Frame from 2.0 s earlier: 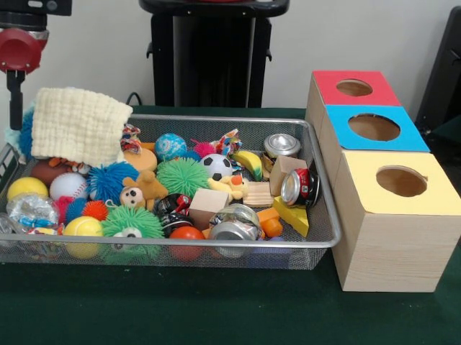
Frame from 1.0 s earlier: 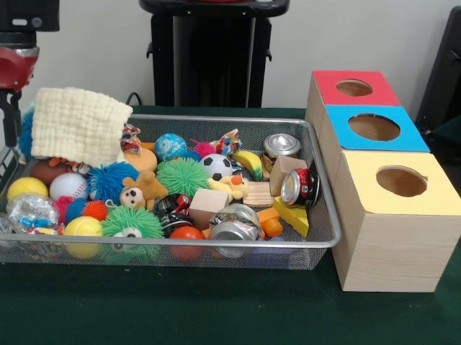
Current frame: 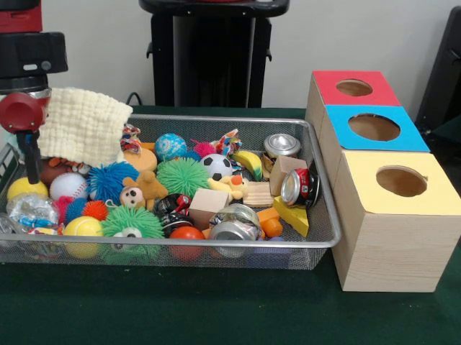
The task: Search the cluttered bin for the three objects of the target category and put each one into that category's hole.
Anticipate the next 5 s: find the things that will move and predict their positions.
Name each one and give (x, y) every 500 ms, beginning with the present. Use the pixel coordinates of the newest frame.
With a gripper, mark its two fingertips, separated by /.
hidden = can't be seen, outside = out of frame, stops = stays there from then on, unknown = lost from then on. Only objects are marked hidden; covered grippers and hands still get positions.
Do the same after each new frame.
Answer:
gripper: (33, 179)/(35, 172) (38, 182)/(39, 175) (28, 180)/(29, 173) (16, 184)/(17, 177) (11, 186)/(12, 180) (5, 188)/(6, 181) outside outside outside (23, 196)/(20, 194) (51, 196)/(46, 194)

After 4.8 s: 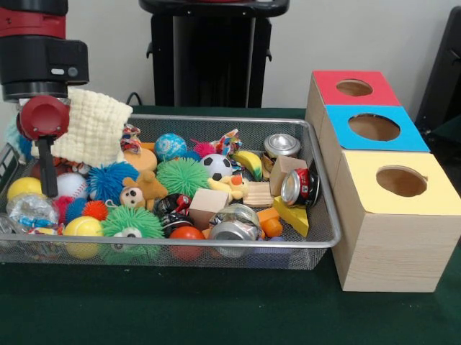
gripper: (49, 194)/(44, 192) (52, 201)/(49, 198) (40, 210)/(39, 206) (30, 206)/(27, 202) (14, 204)/(11, 200) (49, 205)/(43, 198) (85, 195)/(76, 187) (70, 192)/(62, 185) (43, 157)/(34, 148) (9, 118)/(2, 110) outside

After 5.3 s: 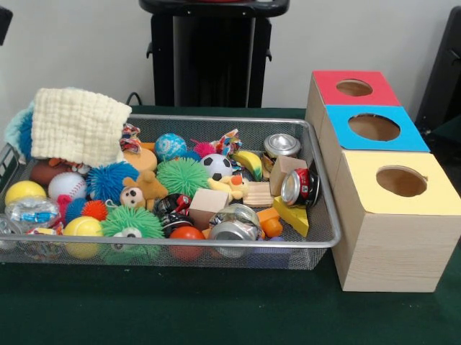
gripper: outside outside (13, 152)/(10, 146) (14, 158)/(12, 152) (22, 163)/(21, 157) (39, 147)/(36, 143) (10, 140)/(8, 138) outside outside (39, 158)/(35, 160) (74, 175)/(70, 176)

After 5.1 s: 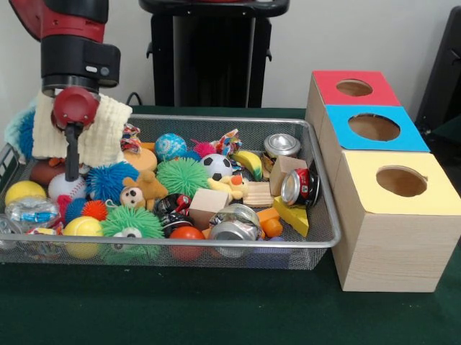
gripper: (72, 178)/(69, 179) (58, 181)/(57, 182) (50, 186)/(49, 187) (82, 203)/(79, 203) (87, 213)/(82, 211) (67, 191)/(62, 186) (39, 180)/(34, 173) (14, 184)/(11, 175) (2, 188)/outside stops

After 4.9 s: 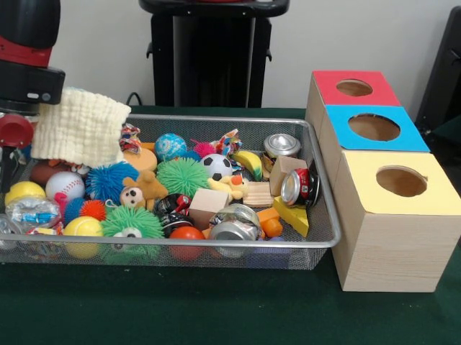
gripper: (2, 188)/outside outside outside (1, 187)/(2, 182) (4, 192)/(6, 188) (3, 193)/(4, 189) (1, 193)/(3, 189) (4, 190)/(5, 187) (2, 191)/(4, 189) (11, 196)/(13, 195) (11, 194)/(12, 193)

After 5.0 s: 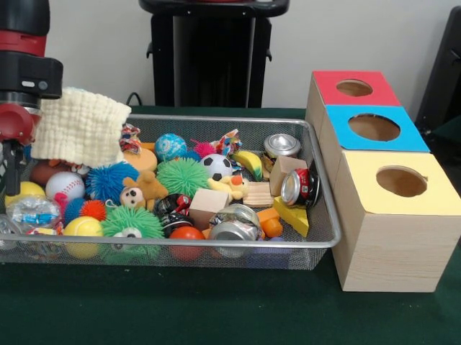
gripper: (10, 194)/(12, 193) outside outside outside outside (43, 170)/(41, 171) (89, 170)/(85, 171) (58, 186)/(57, 187) (35, 195)/(35, 195) (70, 204)/(65, 204) (99, 212)/(93, 210)

